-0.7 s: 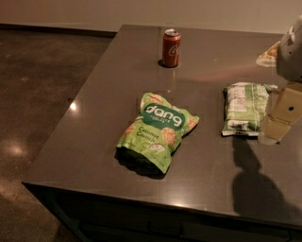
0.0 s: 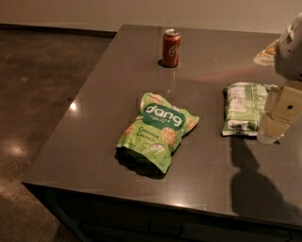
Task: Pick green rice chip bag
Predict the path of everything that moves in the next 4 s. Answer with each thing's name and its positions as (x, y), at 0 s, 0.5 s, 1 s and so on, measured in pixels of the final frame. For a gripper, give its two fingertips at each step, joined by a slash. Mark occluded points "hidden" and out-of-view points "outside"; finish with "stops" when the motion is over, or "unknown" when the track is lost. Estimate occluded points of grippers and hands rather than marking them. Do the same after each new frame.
green Dang rice chip bag: (157, 133) (157, 133) (157, 133) (157, 133) (157, 133) (154, 130) (146, 123) (136, 110) (129, 91)
robot gripper: (255, 61)/(265, 141) (217, 69)/(236, 146) (178, 78)/(206, 151) (149, 94)/(185, 159) (126, 111)/(170, 170) (127, 125)/(159, 163) (127, 119)/(152, 148) (125, 103)/(145, 129) (121, 79)/(141, 105)

